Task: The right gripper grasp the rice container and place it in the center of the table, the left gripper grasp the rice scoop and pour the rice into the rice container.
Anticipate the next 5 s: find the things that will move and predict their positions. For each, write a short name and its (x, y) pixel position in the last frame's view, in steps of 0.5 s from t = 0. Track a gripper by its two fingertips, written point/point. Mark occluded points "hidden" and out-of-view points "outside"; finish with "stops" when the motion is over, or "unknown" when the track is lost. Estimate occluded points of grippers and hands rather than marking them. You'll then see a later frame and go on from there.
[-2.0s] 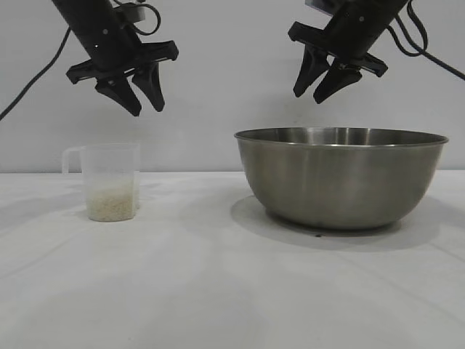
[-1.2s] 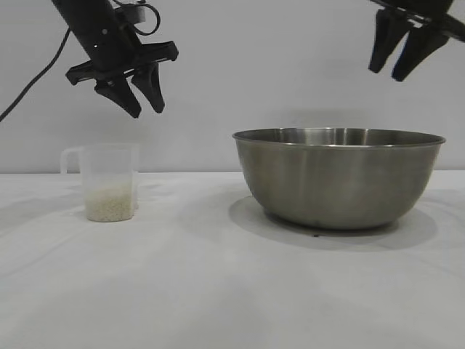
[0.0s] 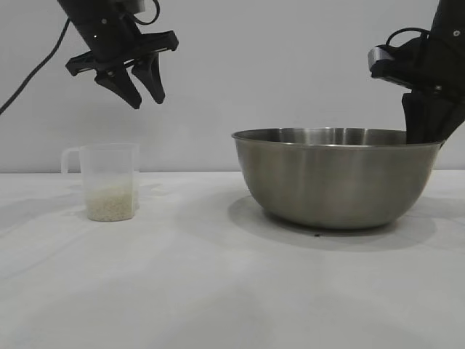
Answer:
stainless steel bowl: (338, 177) (269, 191) (255, 193) stops
left gripper: (137, 107)/(161, 102) (137, 107)/(161, 102) (137, 107)/(161, 102) (136, 107)/(160, 102) (136, 106)/(159, 101) (135, 99)/(158, 94) (134, 92)/(158, 87) (133, 90)/(156, 85) (131, 84)/(155, 79) (129, 83)/(153, 79) (113, 62)/(138, 59)
right gripper: (417, 158)/(426, 159) (350, 167)/(360, 168) (316, 127)/(348, 138) (316, 92)/(353, 104) (348, 84)/(377, 92) outside outside outside outside outside outside

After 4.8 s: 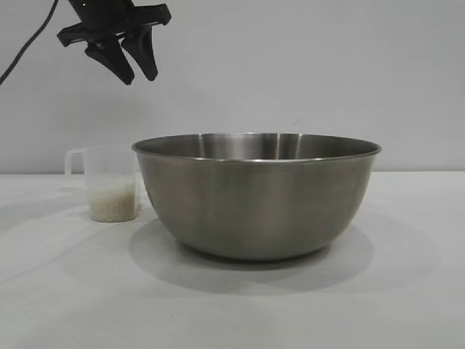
clear plastic rice scoop: (108, 182) (108, 182) (108, 182) (108, 182) (108, 182) (108, 182) (108, 182) (109, 182) (110, 178) (112, 126) (159, 62)
left gripper: (129, 83)/(152, 79) (82, 41)/(110, 40) (32, 59)/(55, 78) (28, 75)/(37, 119) (35, 164)/(43, 193) (62, 179)/(62, 199) (76, 201)/(87, 185) (86, 186)/(101, 173) (93, 168)/(110, 160) (104, 106)/(117, 102) (157, 32)/(148, 56)

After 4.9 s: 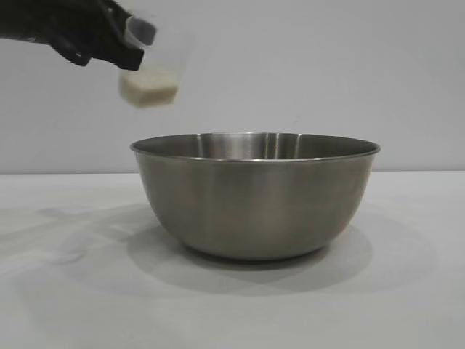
clear plastic rice scoop: (155, 63) (178, 57) (198, 56) (207, 84) (209, 95) (217, 67) (151, 104) (95, 144) (89, 179) (92, 190) (92, 190)
left gripper: (150, 35)/(140, 60) (194, 16)/(189, 33) (234, 6)/(233, 16) (254, 37)/(249, 48) (261, 56)/(254, 67) (258, 27)/(255, 37) (166, 72)/(162, 79) (89, 120)/(83, 125) (81, 159)/(74, 165) (63, 183)/(54, 190) (42, 175)/(37, 185)

